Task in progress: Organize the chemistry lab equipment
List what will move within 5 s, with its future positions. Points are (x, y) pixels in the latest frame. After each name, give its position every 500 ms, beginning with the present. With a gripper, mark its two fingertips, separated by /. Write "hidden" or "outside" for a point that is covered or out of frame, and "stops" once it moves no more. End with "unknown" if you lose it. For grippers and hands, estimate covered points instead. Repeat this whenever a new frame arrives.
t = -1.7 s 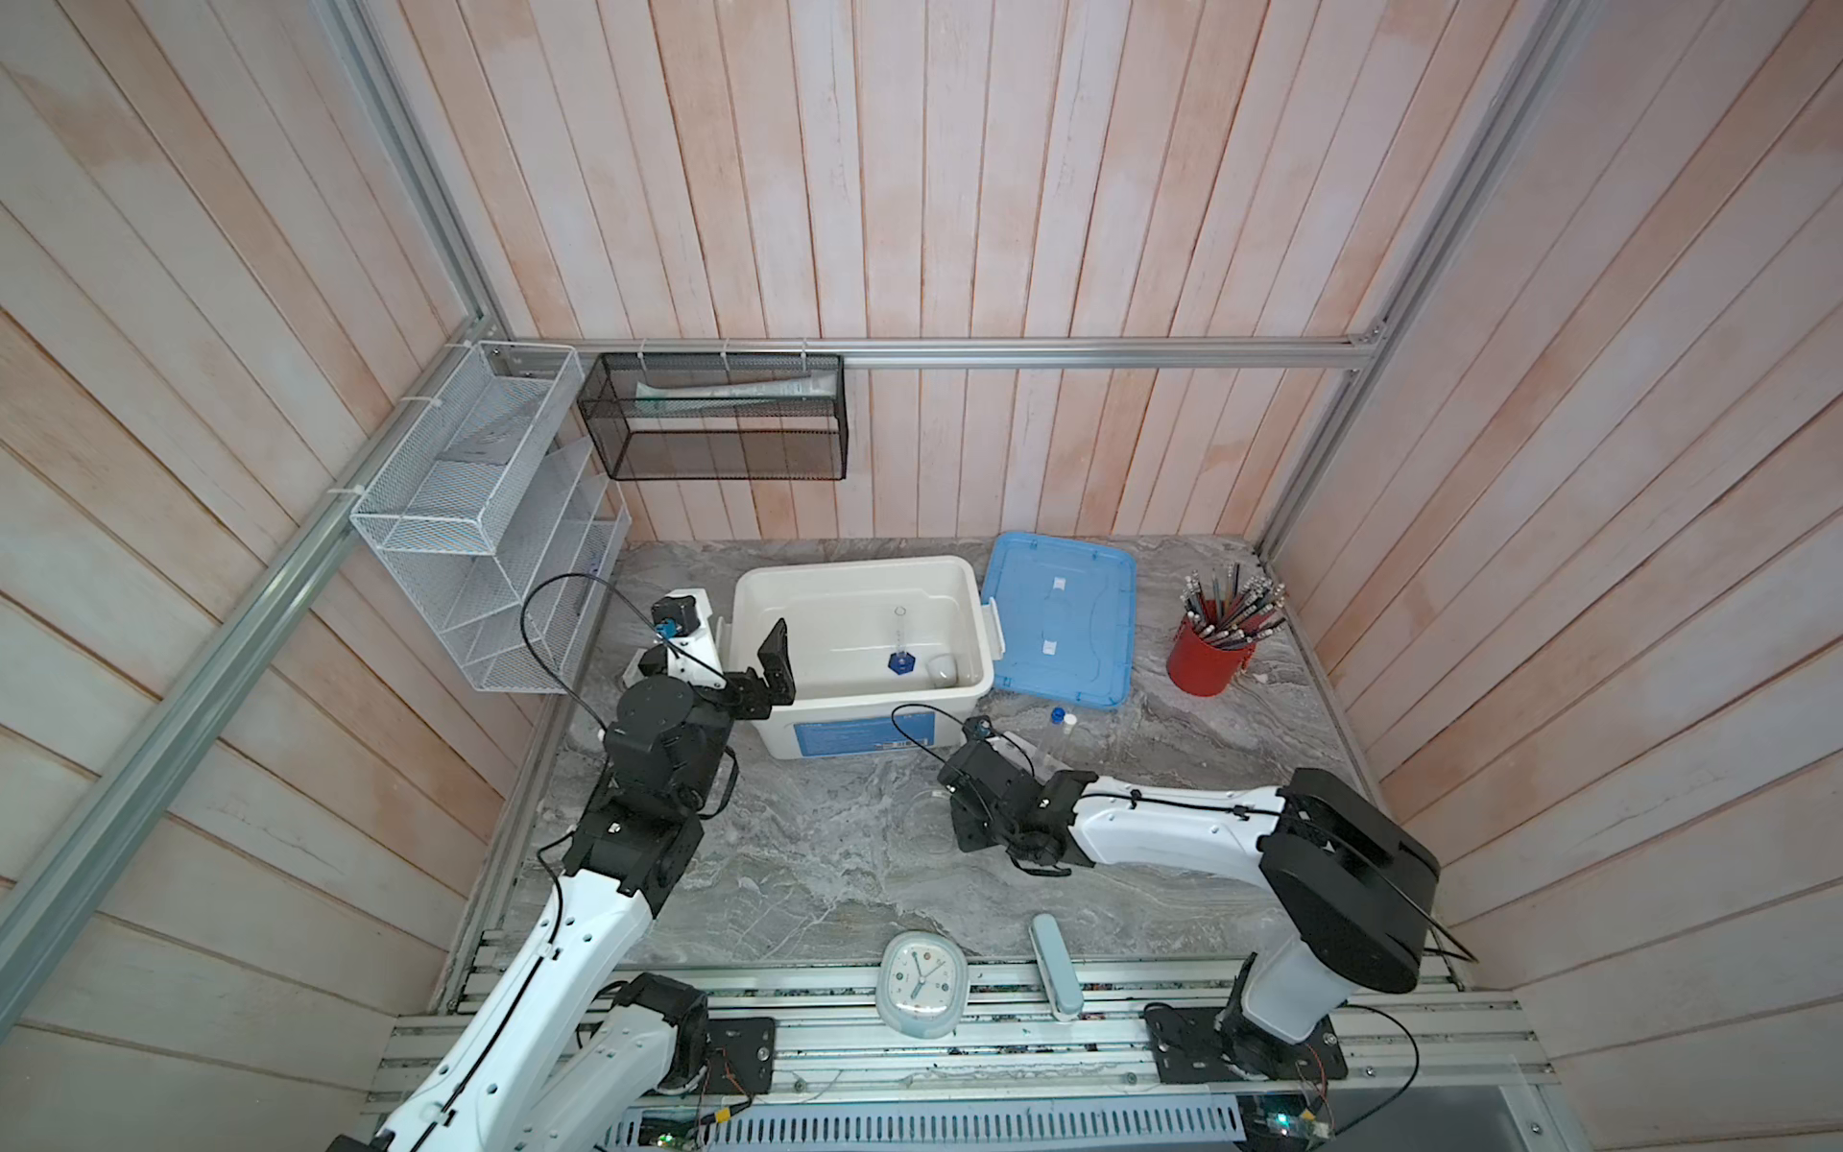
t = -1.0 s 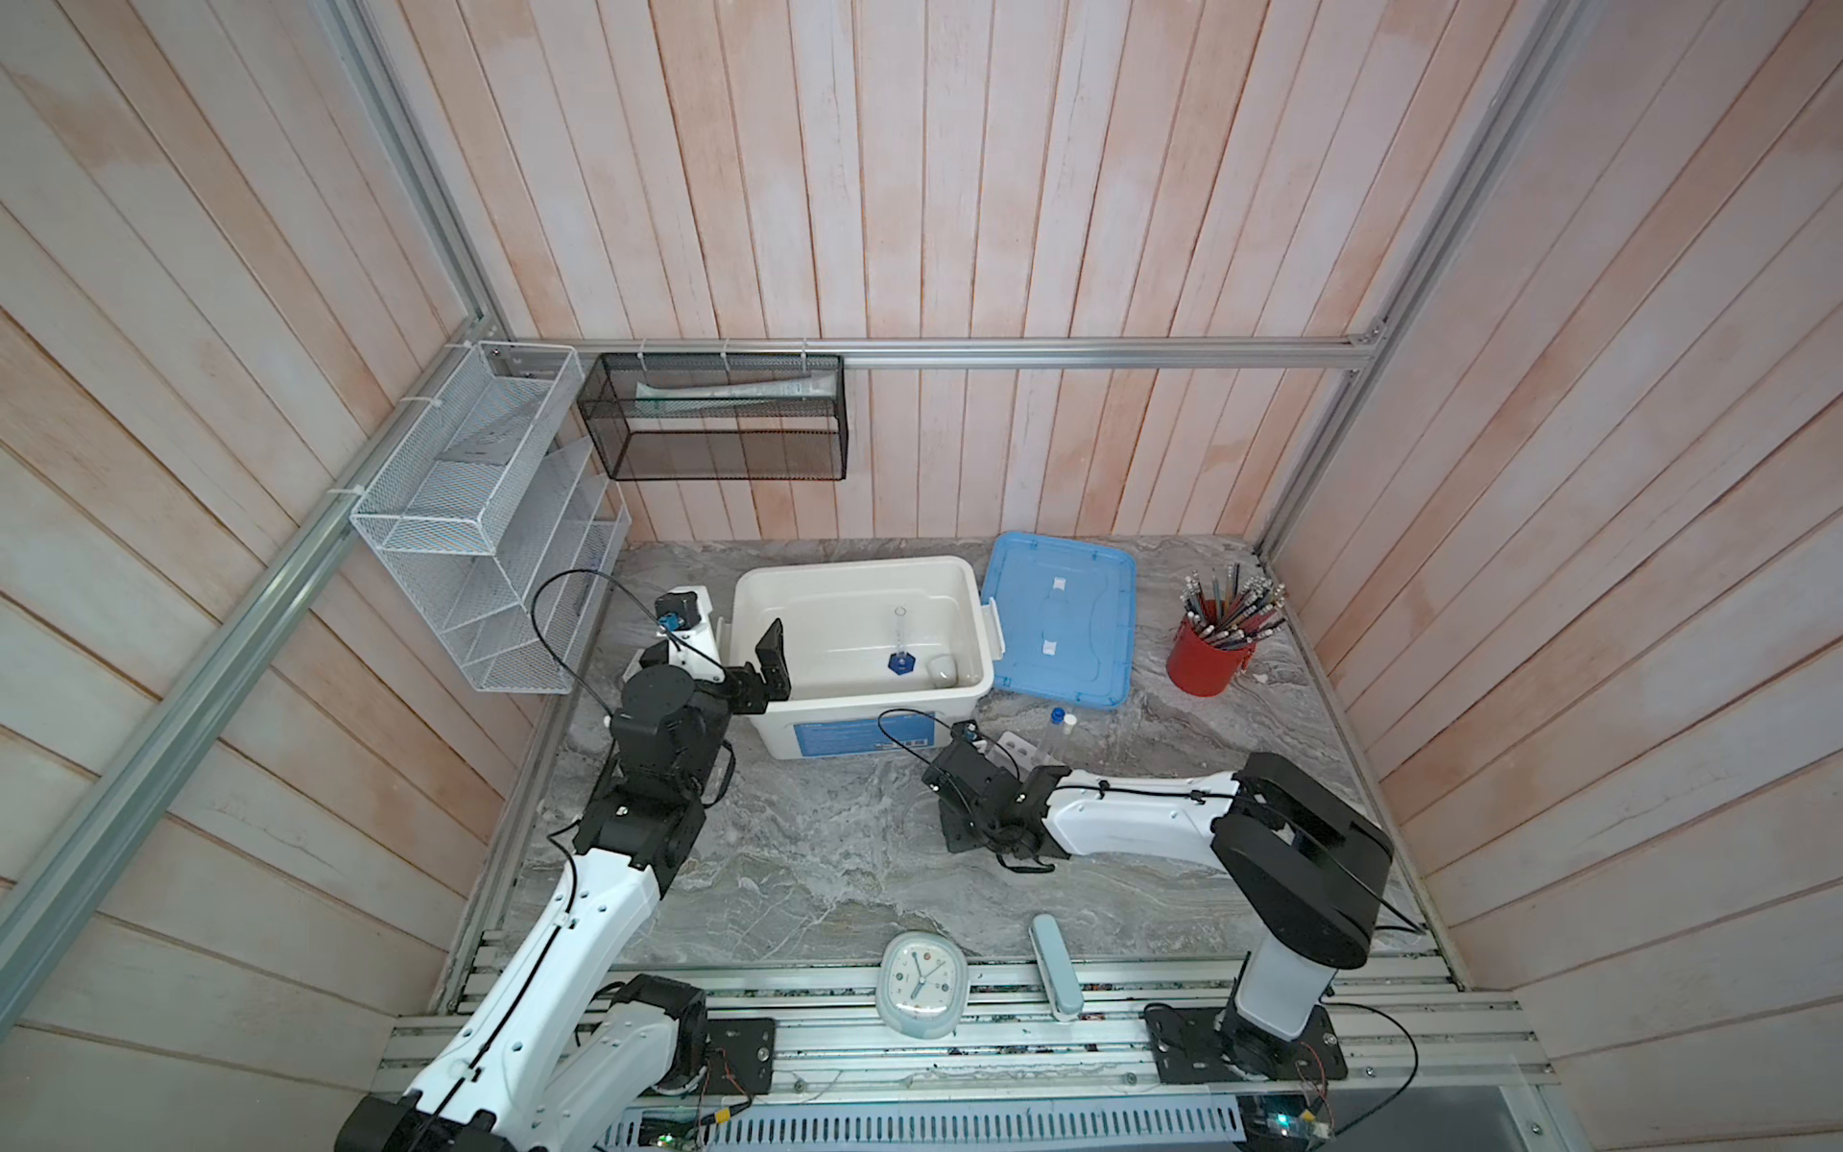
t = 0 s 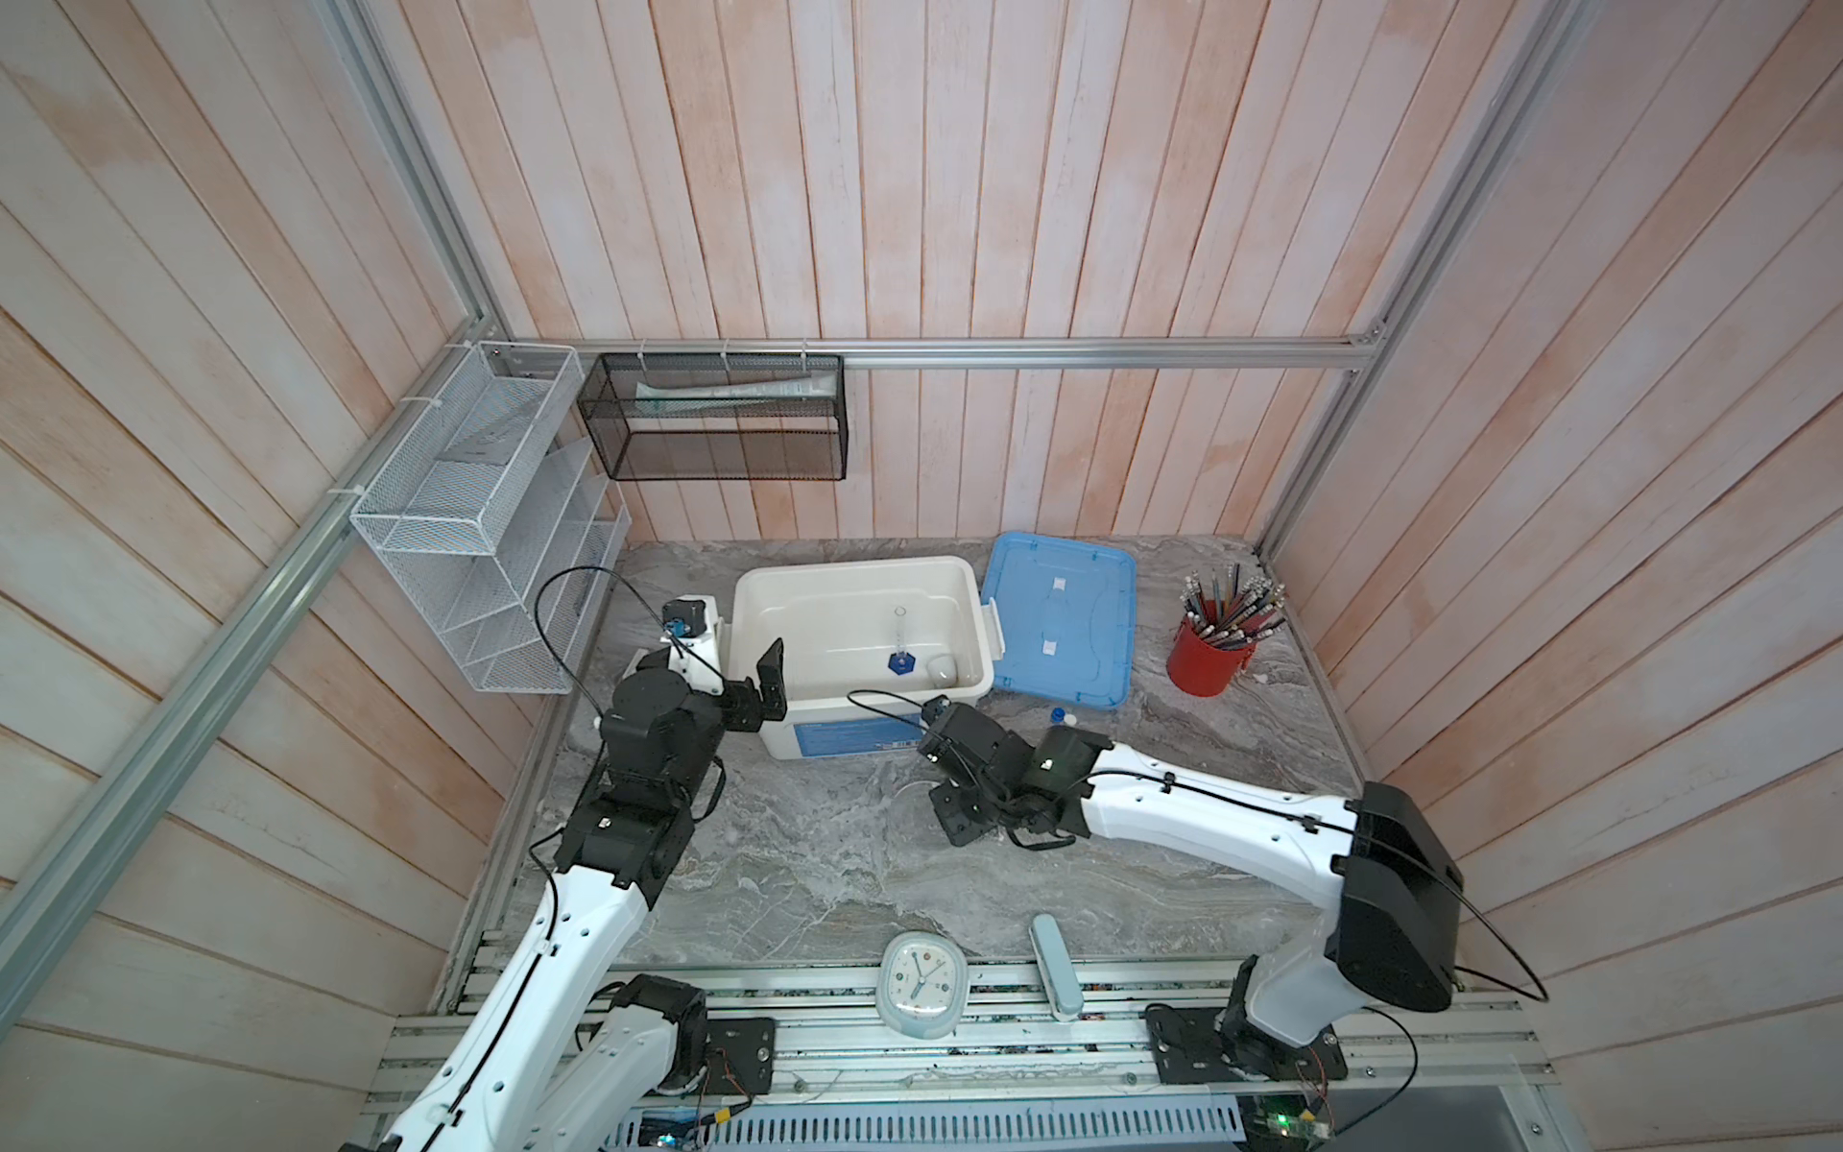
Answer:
clear petri dish: (910, 809) (898, 675) (854, 632) (845, 637) (848, 648) (850, 658) stops
robot's right gripper: (954, 800)/(956, 799) (933, 656)/(934, 655) (877, 607)/(879, 606) (862, 623)/(863, 622) (869, 634)/(870, 634) stops

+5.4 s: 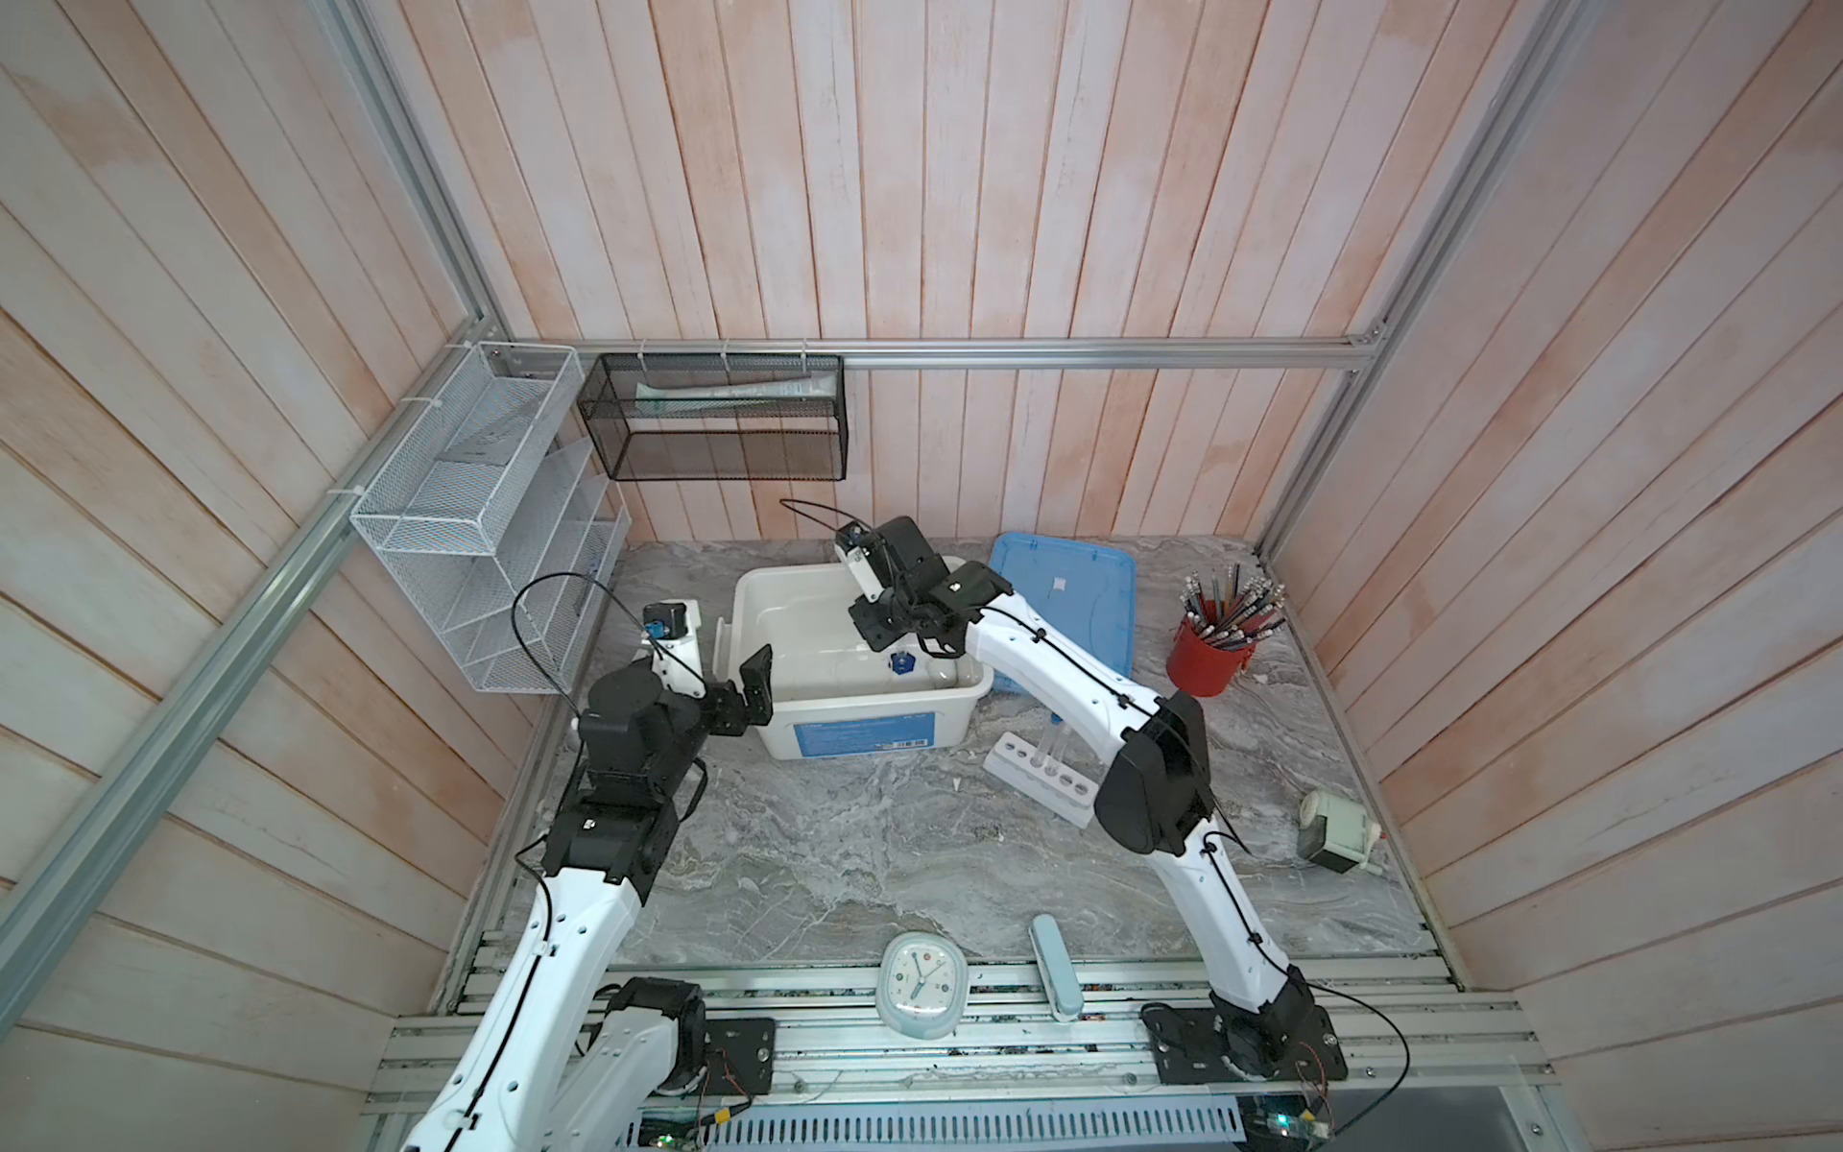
blue plastic lid: (1057, 616) (1057, 616) (1057, 616) (1057, 616) (1057, 616) (1057, 616) (1059, 616) (1067, 607) (1073, 578) (1076, 572) (1067, 601)
robot's left gripper: (689, 647)/(768, 650) (690, 631)/(770, 638) (701, 588)/(781, 600) (712, 596)/(788, 610) (714, 599)/(790, 613) (713, 601)/(789, 614) (696, 609)/(775, 618) (689, 618)/(767, 618) (700, 624)/(776, 626) stops
robot's right gripper: (862, 614)/(874, 606) (910, 608)/(926, 597) (1083, 615)/(1110, 613) (1128, 688)/(1153, 698) (1123, 688)/(1142, 697) (1125, 689)/(1141, 695) (1125, 687)/(1128, 689) (1131, 673)/(1132, 674) (1151, 629)/(1152, 629) (1167, 616)/(1168, 617) (1153, 662)/(1155, 663)

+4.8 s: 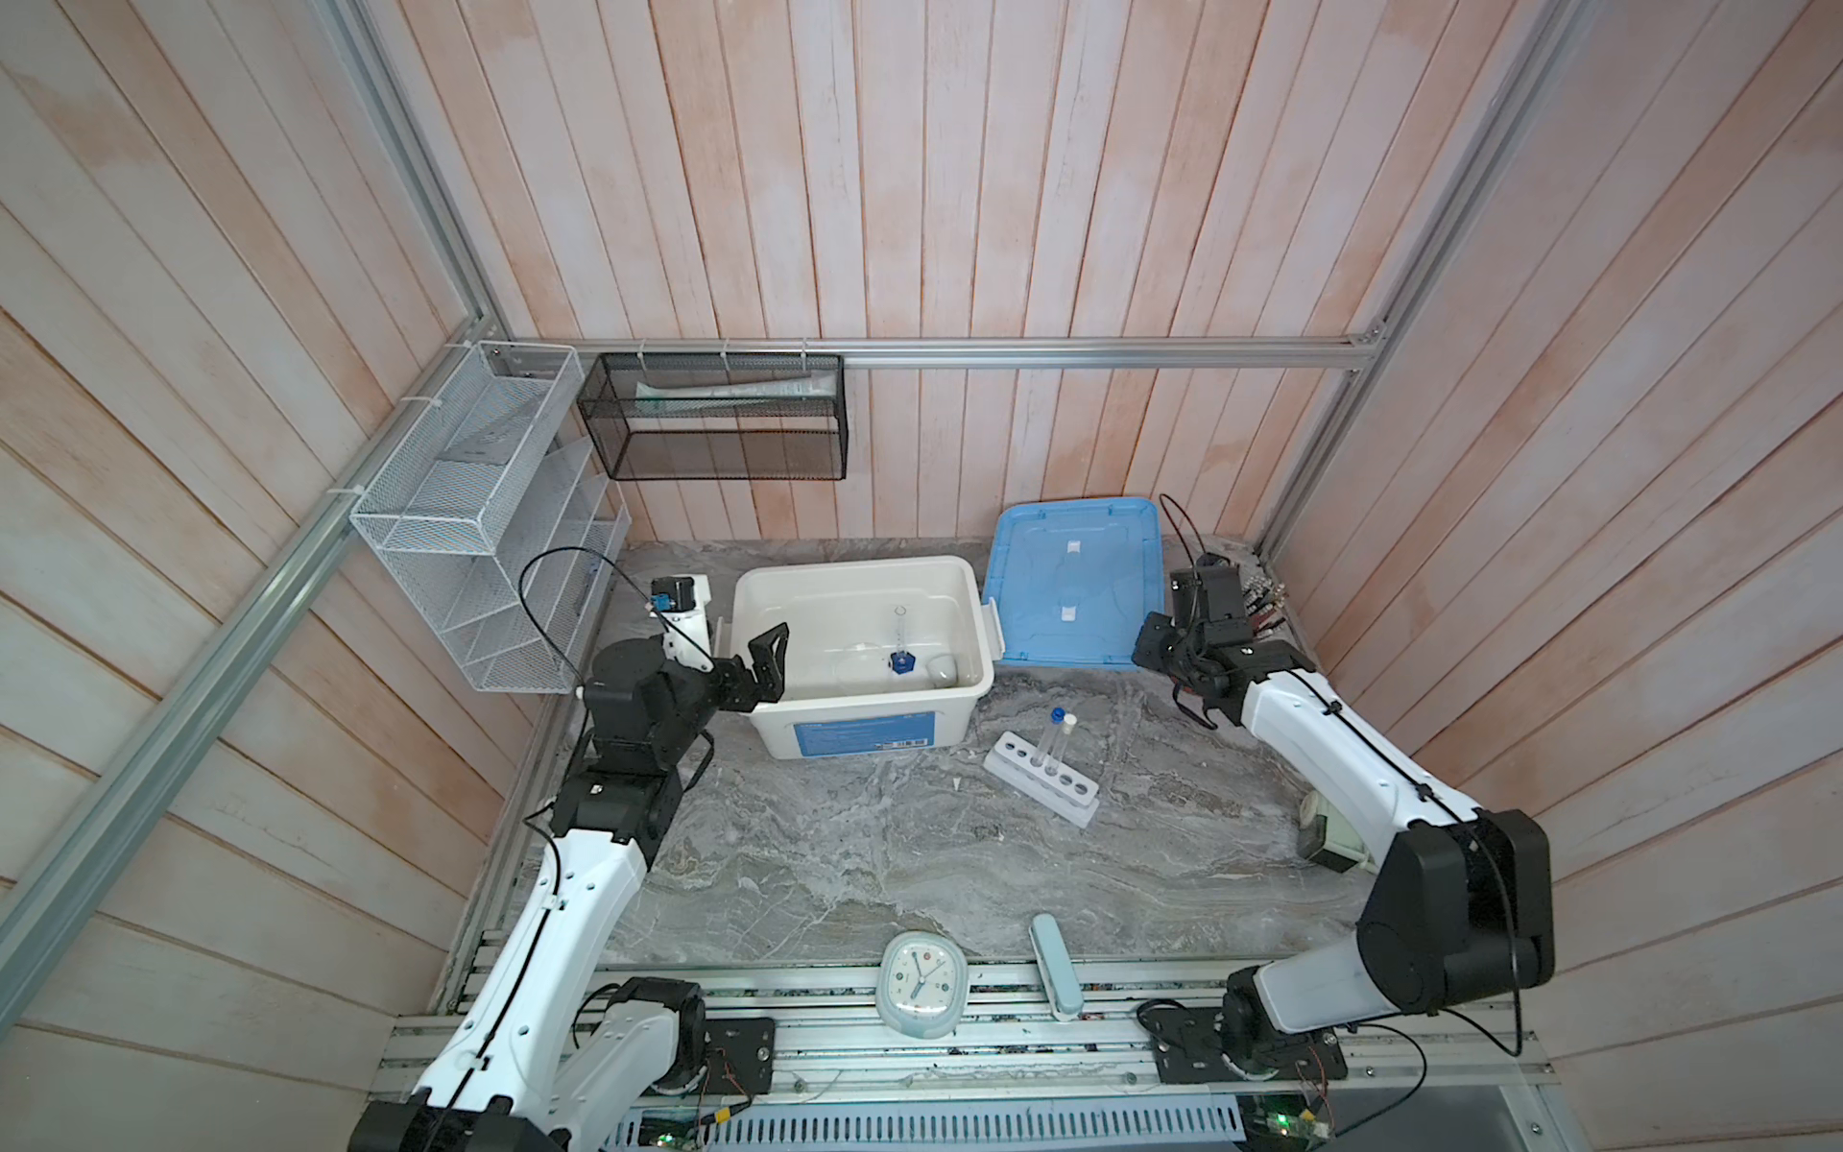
blue plastic lid: (1074, 585) (1057, 625) (1055, 629) (1054, 631) (1057, 629) (1060, 628) (1072, 595) (1097, 531) (1107, 485) (1085, 492) (1068, 505)
robot's left gripper: (712, 626)/(785, 629) (713, 627)/(786, 630) (714, 628)/(787, 631) (714, 630)/(787, 634) (715, 632)/(787, 636) (715, 632)/(787, 636) (714, 632)/(787, 636) (732, 633)/(801, 639) (815, 622)/(874, 642) (881, 608)/(929, 631) (925, 581)/(963, 602)
robot's right gripper: (1162, 640)/(1163, 640) (1138, 677)/(1139, 678) (1118, 693)/(1129, 697) (1121, 696)/(1128, 699) (1119, 699)/(1123, 701) (1125, 696)/(1126, 696) (1151, 637)/(1153, 637) (1183, 579)/(1185, 580) (1222, 555)/(1224, 555) (1198, 563)/(1200, 563) (1178, 569)/(1180, 569)

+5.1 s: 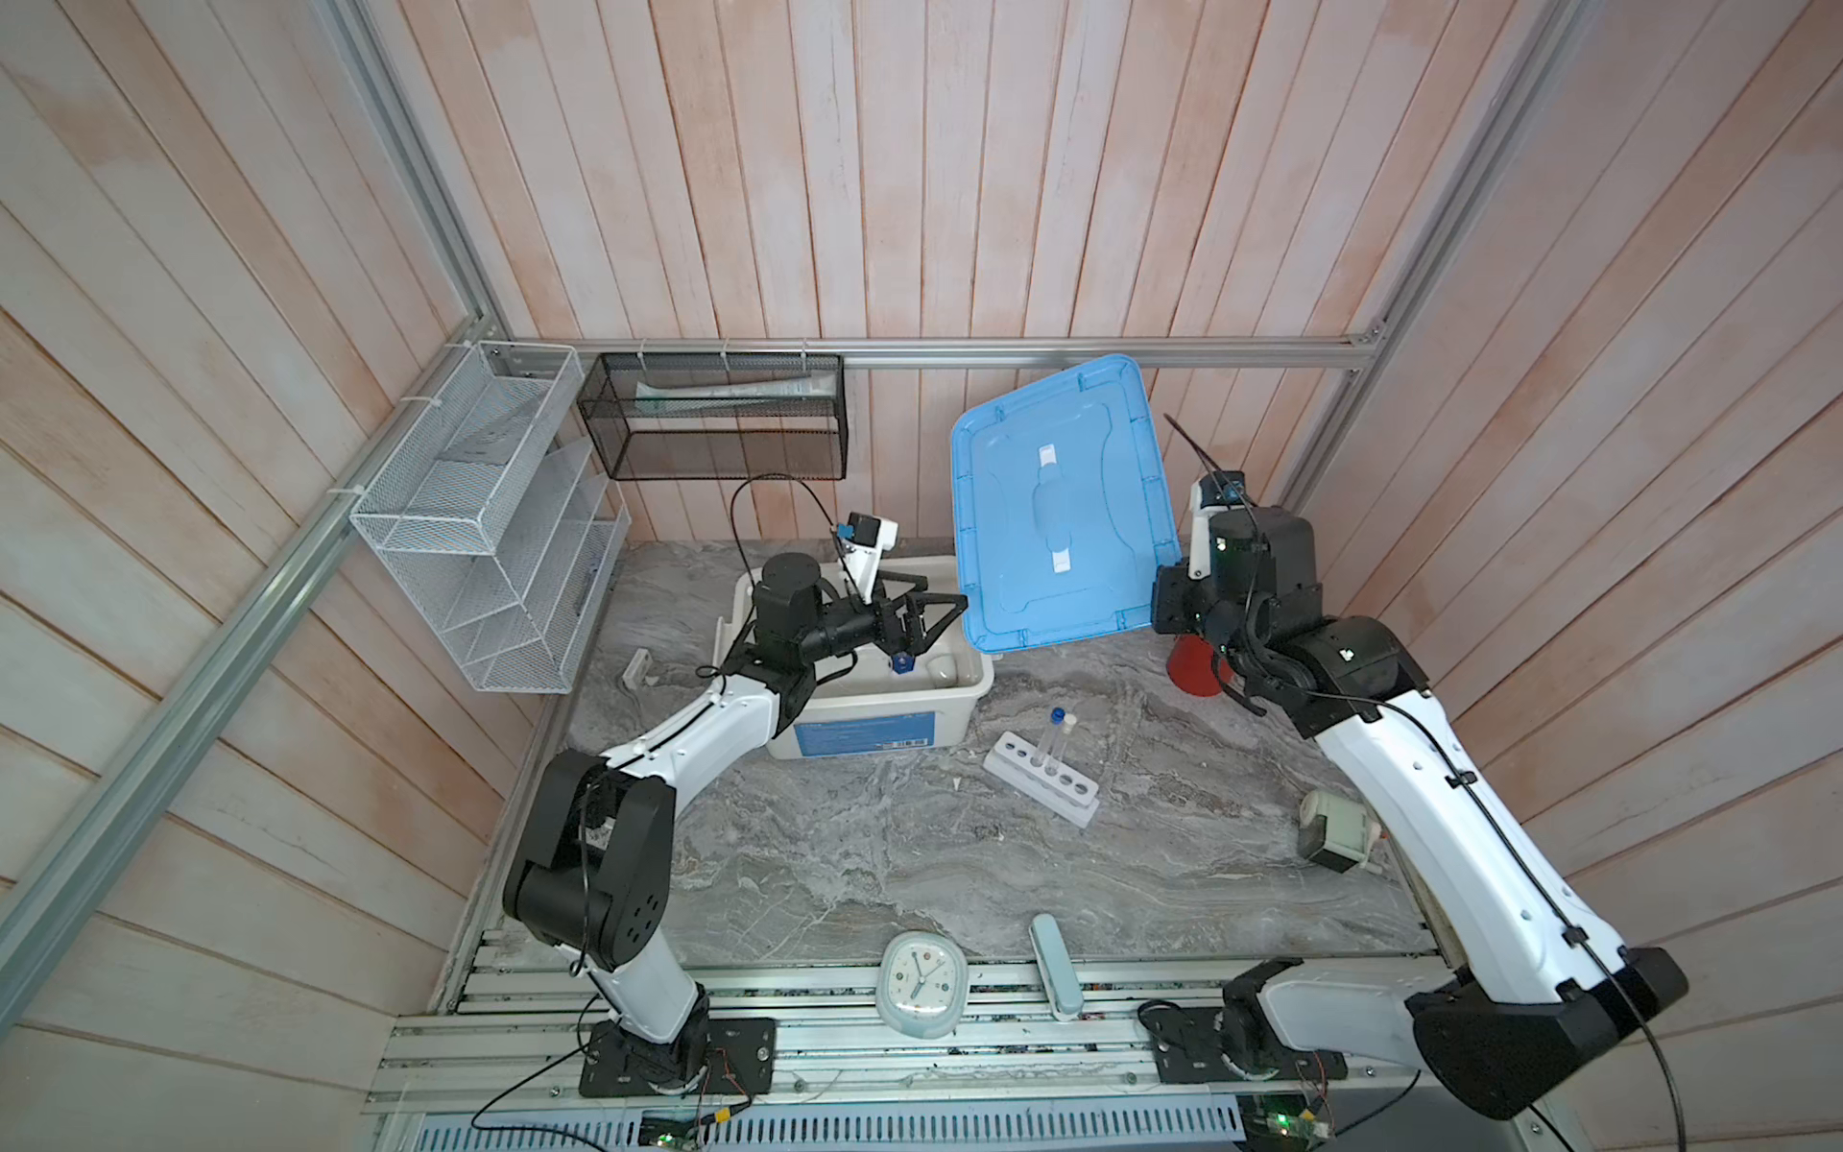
blue plastic lid: (1065, 507) (1049, 503) (1036, 503) (1028, 507) (1026, 491) (1019, 481) (1006, 474) (968, 463) (897, 454) (861, 475) (884, 530)
robot's left gripper: (927, 581)/(965, 601) (957, 563)/(988, 584) (968, 569)/(990, 588) (968, 560)/(986, 577) (968, 559)/(977, 567) (965, 558)/(968, 561) (940, 551)/(945, 555) (889, 538)/(896, 544) (832, 529)/(842, 534) (777, 563)/(789, 570) (791, 595)/(800, 603)
robot's right gripper: (1178, 568)/(1180, 568) (1167, 566)/(1169, 566) (1153, 571)/(1155, 571) (1143, 588)/(1145, 588) (1139, 584)/(1141, 584) (1114, 582)/(1130, 582) (1108, 579)/(1145, 578) (1151, 575)/(1189, 576) (1160, 575)/(1197, 578) (1131, 547)/(1166, 549) (1115, 535)/(1137, 539)

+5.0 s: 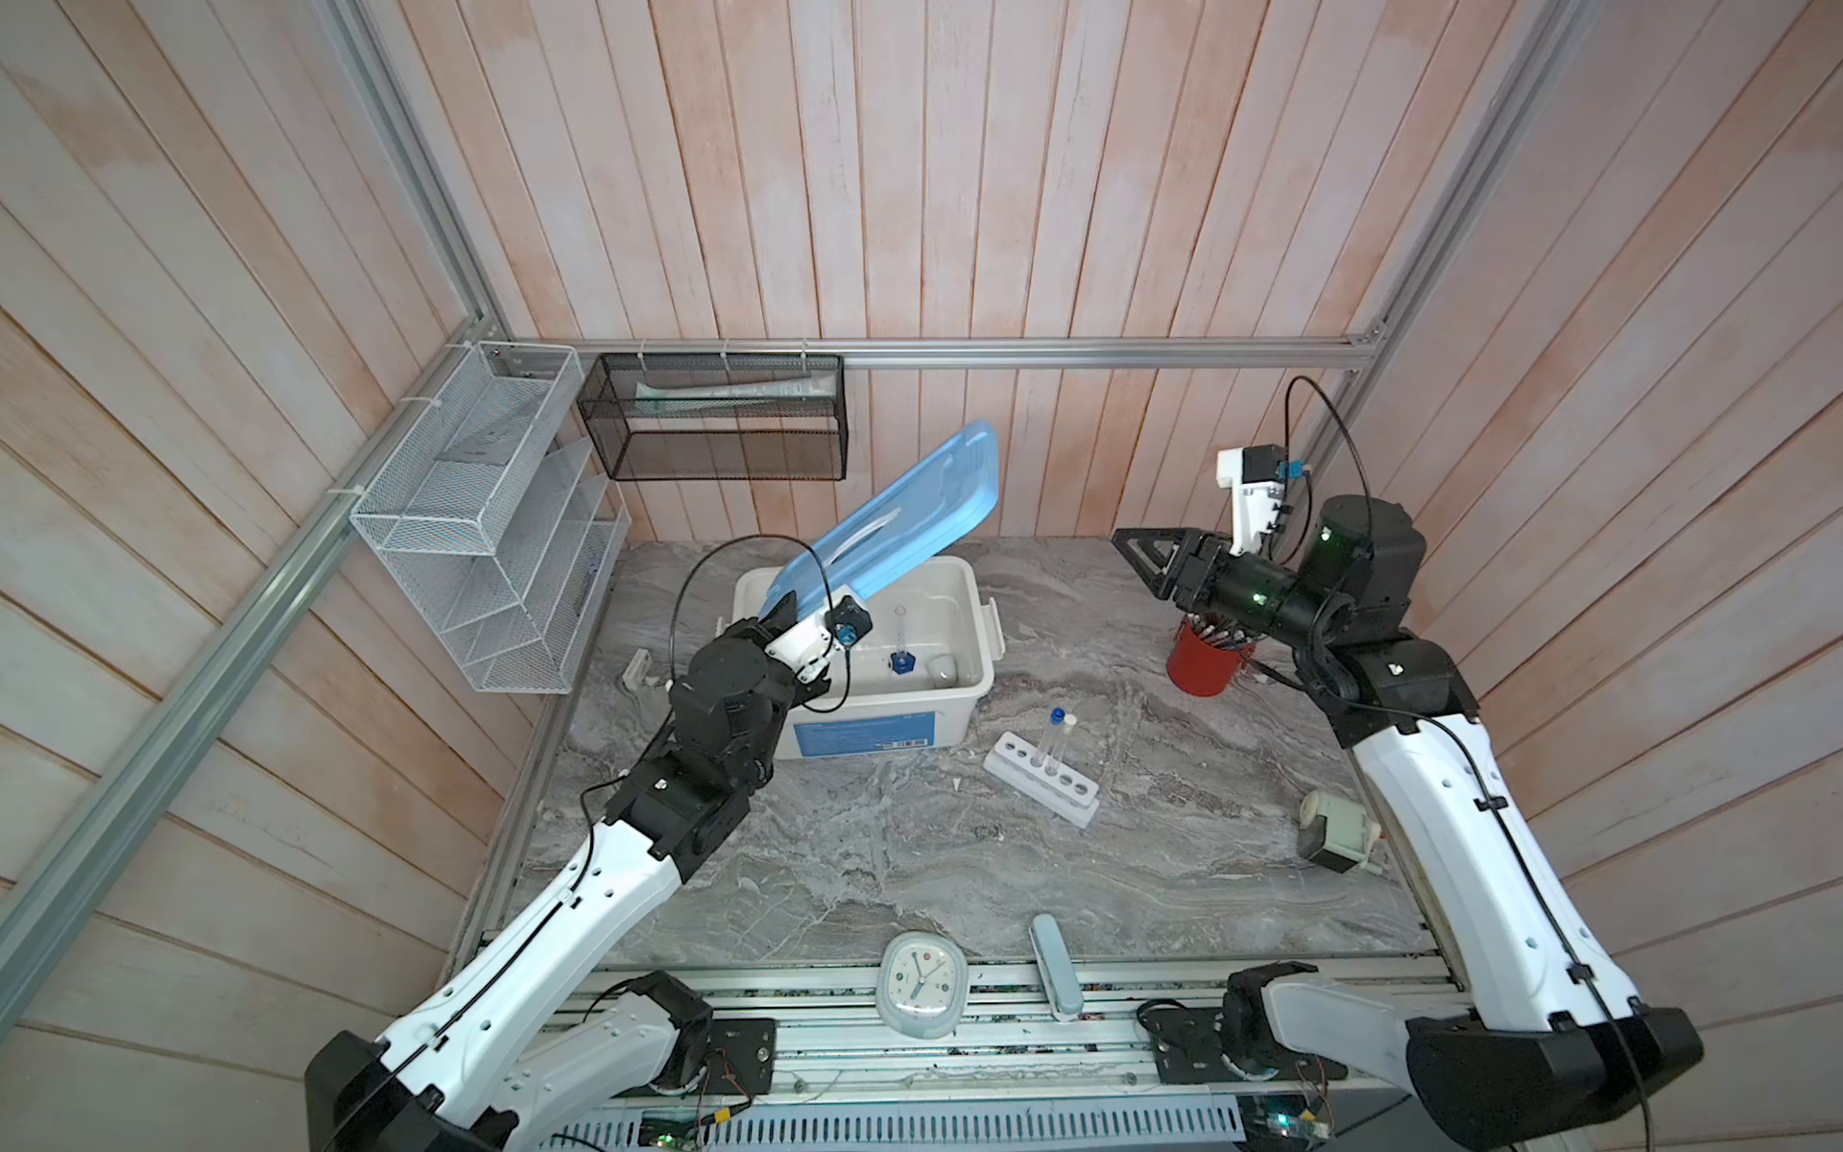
blue plastic lid: (884, 530) (887, 550) (904, 574) (919, 588) (921, 590) (923, 600) (929, 612) (938, 616) (942, 622) stops
robot's left gripper: (791, 595)/(800, 603) (805, 596)/(811, 603) (826, 611)/(830, 619) (844, 622)/(847, 629) (846, 623)/(849, 631) (852, 632)/(857, 646) (862, 621)/(884, 678) (884, 632)/(908, 692) (885, 636)/(909, 696) (875, 642)/(899, 703) (865, 649)/(890, 711)
robot's right gripper: (1115, 535)/(1137, 539) (1097, 532)/(1112, 541) (1077, 534)/(1092, 550) (1048, 547)/(1063, 564) (1033, 566)/(1042, 576) (1037, 575)/(1040, 582) stops

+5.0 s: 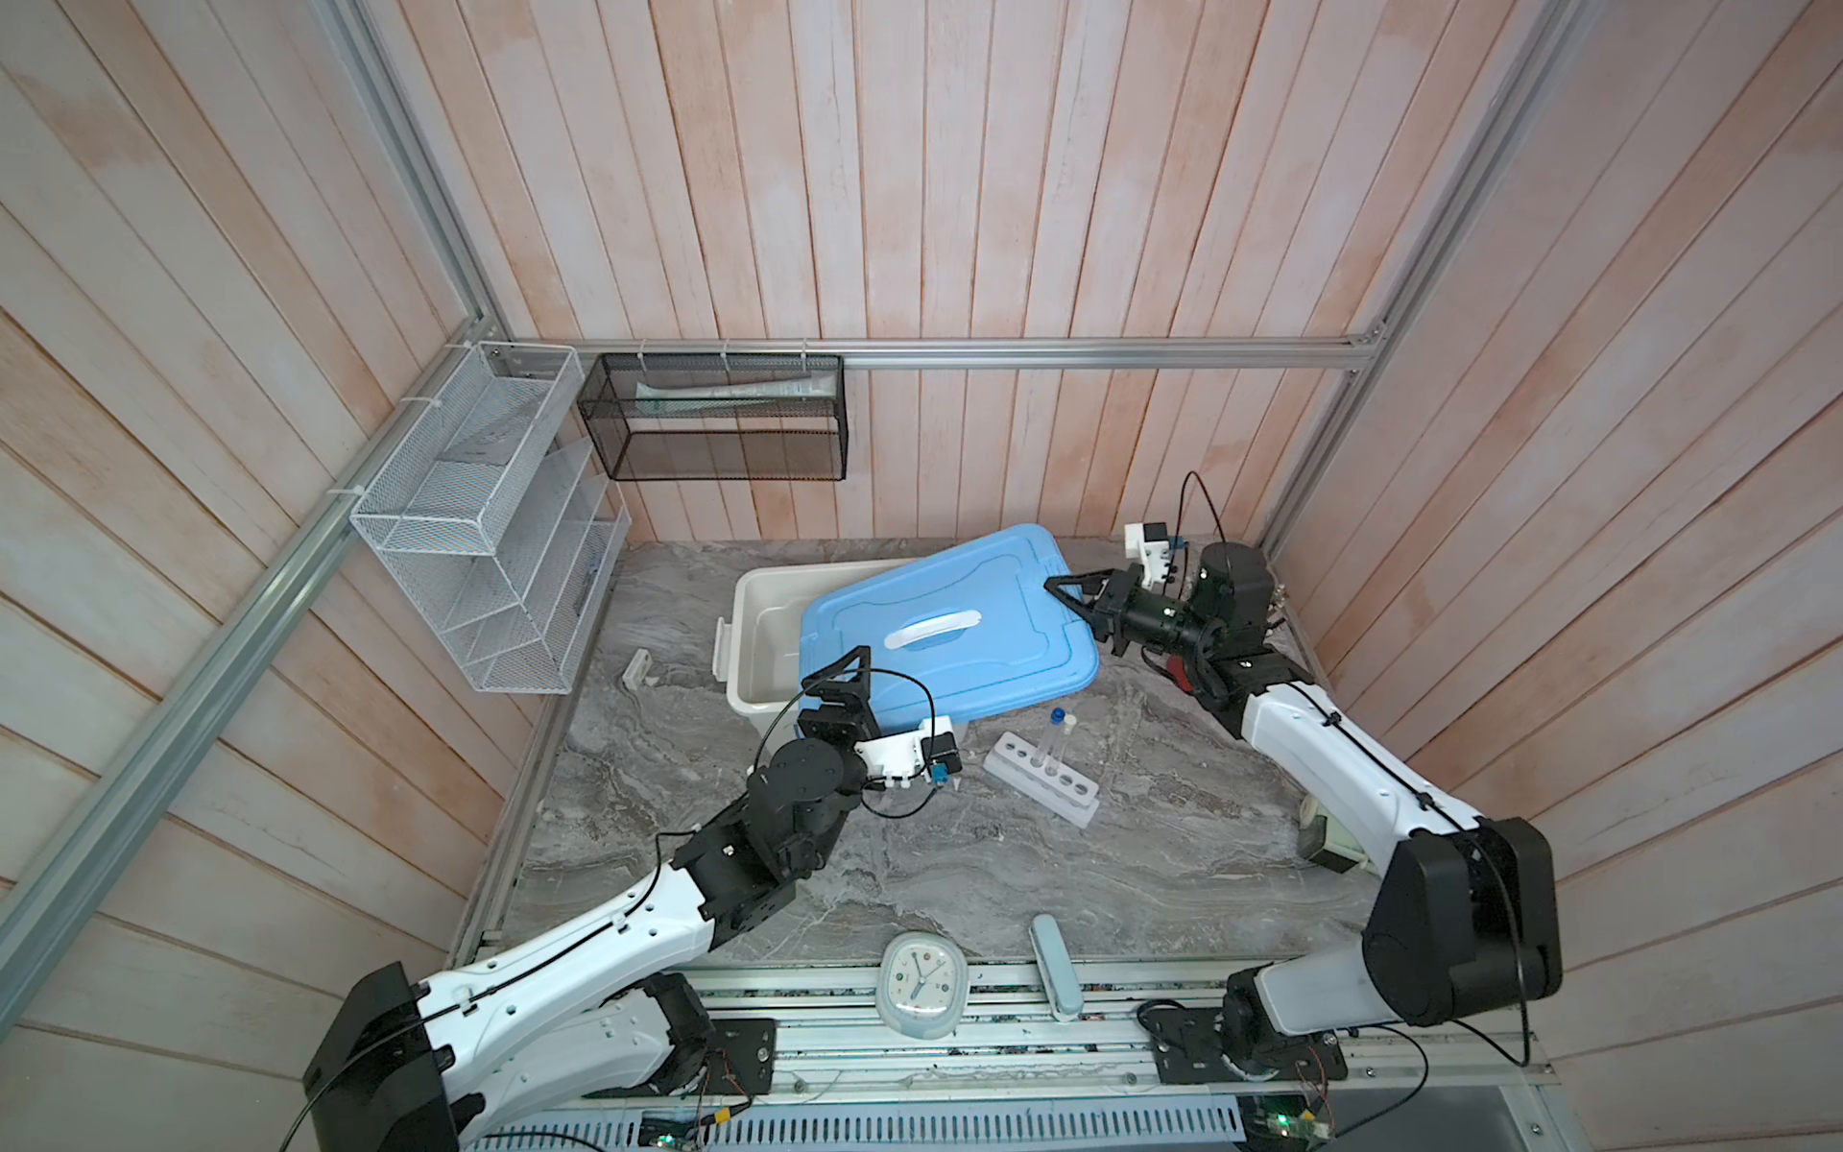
blue plastic lid: (942, 631) (953, 588) (942, 577) (907, 586) (862, 608) (858, 607) (857, 613) (855, 617) (861, 622) stops
robot's left gripper: (865, 649)/(890, 711) (865, 658)/(897, 722) (798, 607)/(876, 665) (717, 594)/(813, 630) (679, 590)/(773, 607) stops
robot's right gripper: (1048, 583)/(1049, 587) (1054, 544)/(1054, 548) (1050, 536)/(1049, 540) (1013, 542)/(1011, 546) (956, 564)/(955, 568) (960, 562)/(959, 566) (956, 573)/(955, 577) (958, 577)/(957, 581) (963, 586)/(962, 590) (971, 591)/(970, 597) (976, 588)/(974, 602)

